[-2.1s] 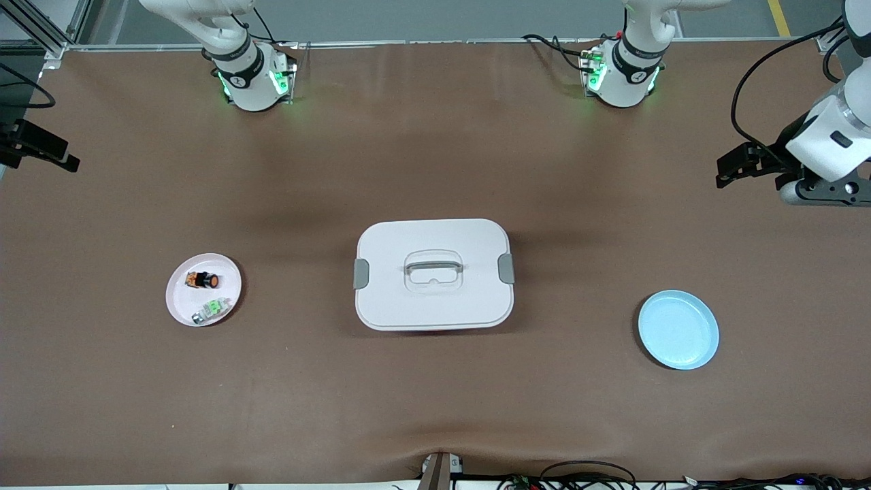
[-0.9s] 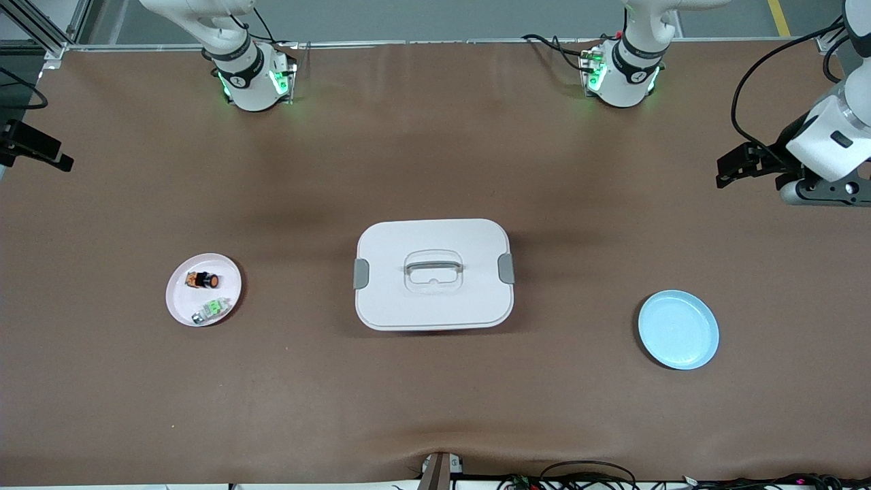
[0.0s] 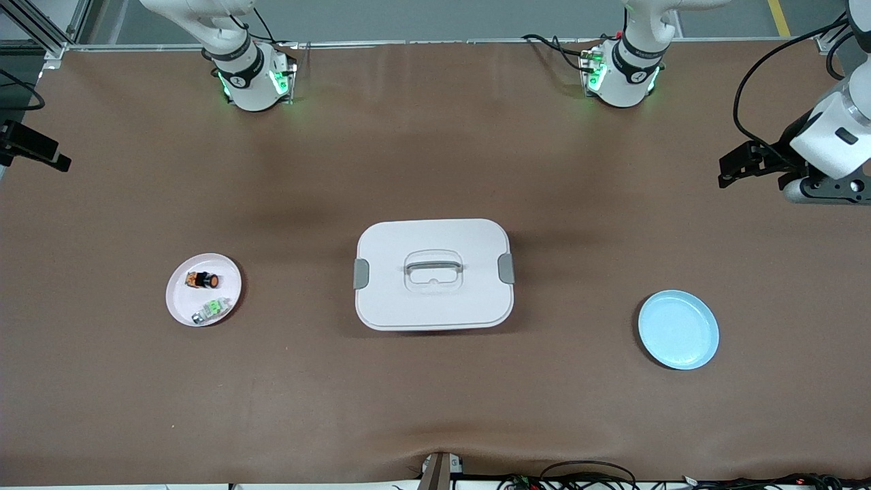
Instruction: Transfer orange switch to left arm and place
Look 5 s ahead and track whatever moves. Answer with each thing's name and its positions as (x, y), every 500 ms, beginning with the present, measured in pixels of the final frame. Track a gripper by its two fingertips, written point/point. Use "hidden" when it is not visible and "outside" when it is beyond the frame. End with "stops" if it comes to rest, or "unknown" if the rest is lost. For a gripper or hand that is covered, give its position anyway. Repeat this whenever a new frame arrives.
robot's right gripper: (13, 161)/(67, 166) (15, 161)/(68, 165) (27, 170)/(79, 174) (64, 206)/(109, 212) (95, 237)/(136, 243) (149, 262)/(182, 269) (163, 279)/(196, 283) (173, 278)/(205, 281) (178, 276)/(209, 280) stops

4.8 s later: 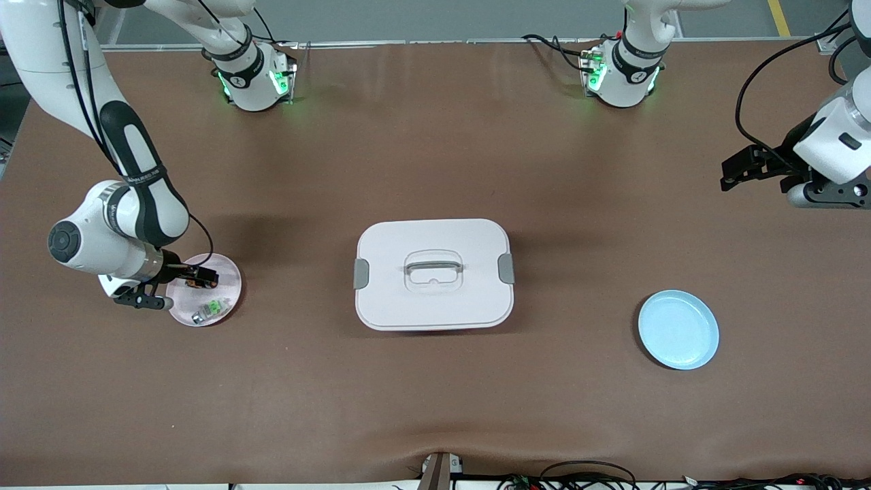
orange and black switch: (203, 280) (203, 280) (203, 280) (205, 278) (211, 270) (228, 249) (273, 226) (318, 203) (366, 187) (417, 180) (435, 185)
robot's left gripper: (724, 187)/(779, 188) (724, 187)/(779, 188) (724, 187)/(779, 188) (724, 187)/(779, 189) (728, 185)/(784, 188) (697, 157)/(744, 170) (635, 141)/(662, 163) (553, 160)/(580, 179) (488, 164)/(520, 177) (440, 184)/(474, 192) (428, 194)/(462, 199)
robot's right gripper: (182, 274)/(213, 278) (186, 274)/(216, 278) (192, 275)/(215, 278) (196, 272)/(218, 276) (205, 260)/(223, 269) (218, 235)/(232, 255) (271, 215)/(283, 244) (328, 184)/(336, 221) (380, 175)/(383, 214) (430, 170)/(429, 211) (457, 178)/(455, 219)

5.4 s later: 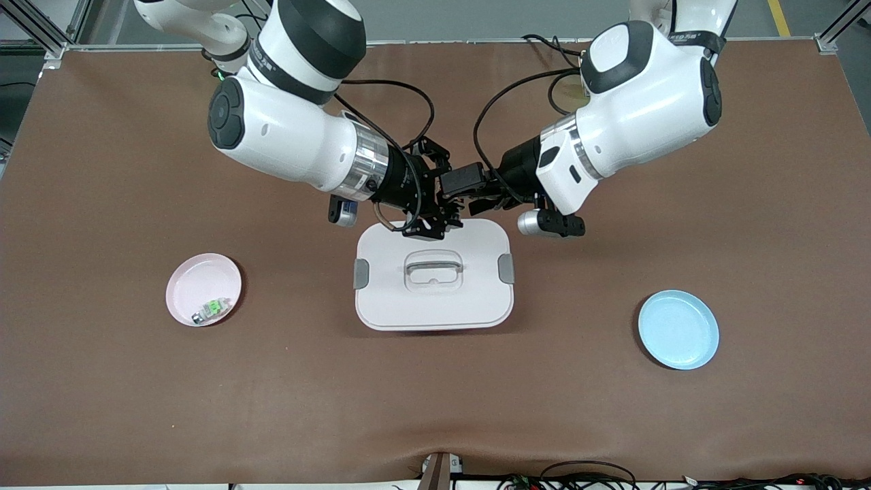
orange and black switch: (446, 189) (455, 190) (457, 192) (459, 195) (463, 197) (482, 196) (523, 200) (586, 212) (650, 226) (699, 244) (705, 266)
robot's left gripper: (431, 203)/(467, 210) (437, 209)/(473, 222) (438, 215)/(463, 223) (445, 222)/(460, 227) (447, 224)/(462, 229) (459, 225)/(474, 229) (506, 222)/(521, 225) (574, 240)/(591, 239) (644, 252)/(660, 244) (706, 268)/(717, 255) (713, 289)/(721, 272)
robot's right gripper: (463, 183)/(460, 224) (470, 182)/(467, 223) (472, 183)/(469, 224) (478, 192)/(475, 232) (477, 189)/(472, 239) (475, 194)/(470, 247) (420, 209)/(437, 253) (353, 210)/(394, 227) (281, 248)/(334, 241) (229, 254)/(285, 249) (181, 258)/(239, 244)

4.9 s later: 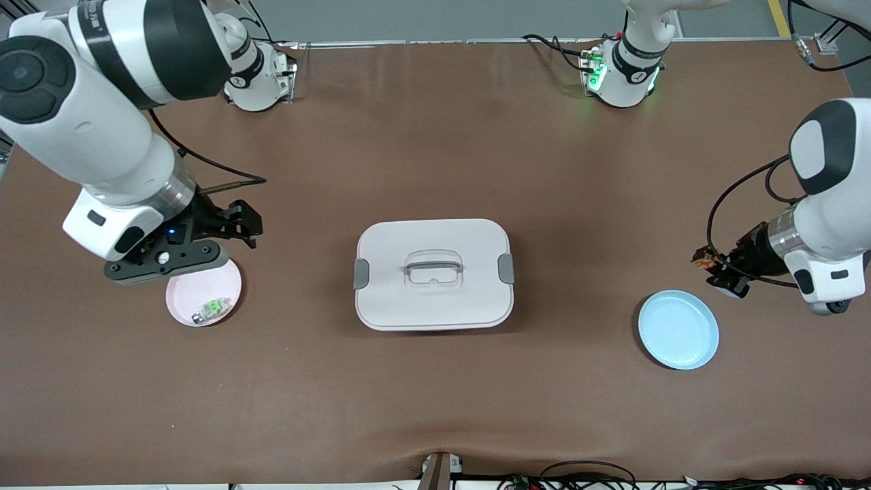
orange and black switch: (705, 260) (705, 287) (704, 309) (696, 319) (686, 321) stops
robot's left gripper: (712, 284)/(720, 268) (722, 311)/(726, 294) (713, 326)/(716, 310) (706, 335)/(708, 319) (692, 337)/(695, 322) (687, 336)/(690, 321) (689, 335)/(692, 320) (688, 334)/(692, 320) (688, 337)/(693, 317) (685, 347)/(693, 312) (682, 351)/(689, 316)
robot's right gripper: (190, 255)/(248, 243) (108, 254)/(167, 245) (61, 240)/(124, 235) (11, 206)/(74, 204) (12, 207)/(72, 206) (21, 191)/(78, 191) (23, 186)/(79, 186) (28, 181)/(84, 180) (35, 176)/(88, 175) stops

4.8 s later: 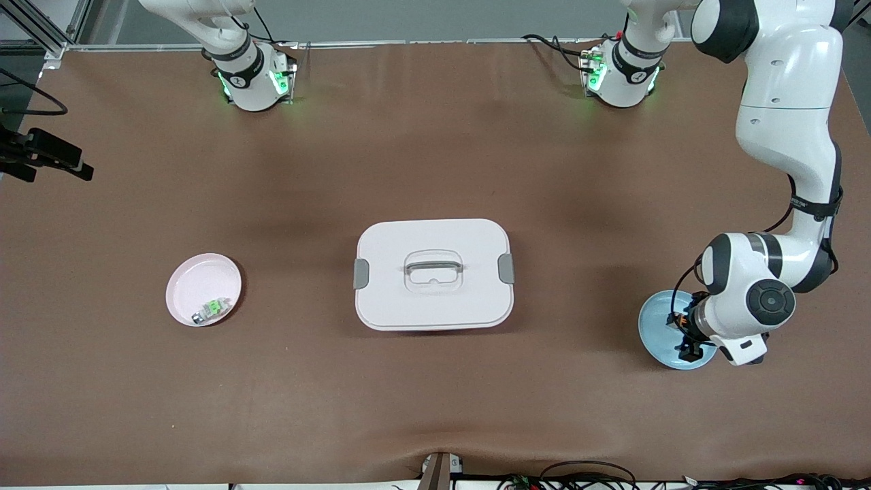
robot's left gripper: (679, 348)/(687, 313) (683, 355)/(694, 320) (670, 346)/(699, 325) (664, 340)/(702, 334) (665, 342)/(705, 338) (682, 327)/(727, 323) (722, 284)/(772, 278) (731, 244)/(782, 237) (728, 197)/(780, 191) (713, 181)/(766, 179) (736, 178)/(792, 177)

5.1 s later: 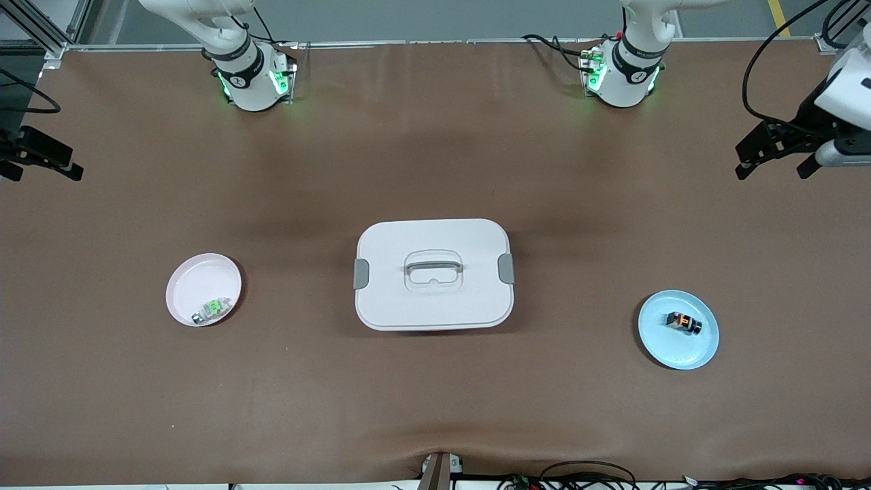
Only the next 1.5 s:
robot's left gripper: (740, 176)/(797, 175) (753, 179)/(813, 179) (745, 197)/(804, 197) (736, 199)/(793, 199)

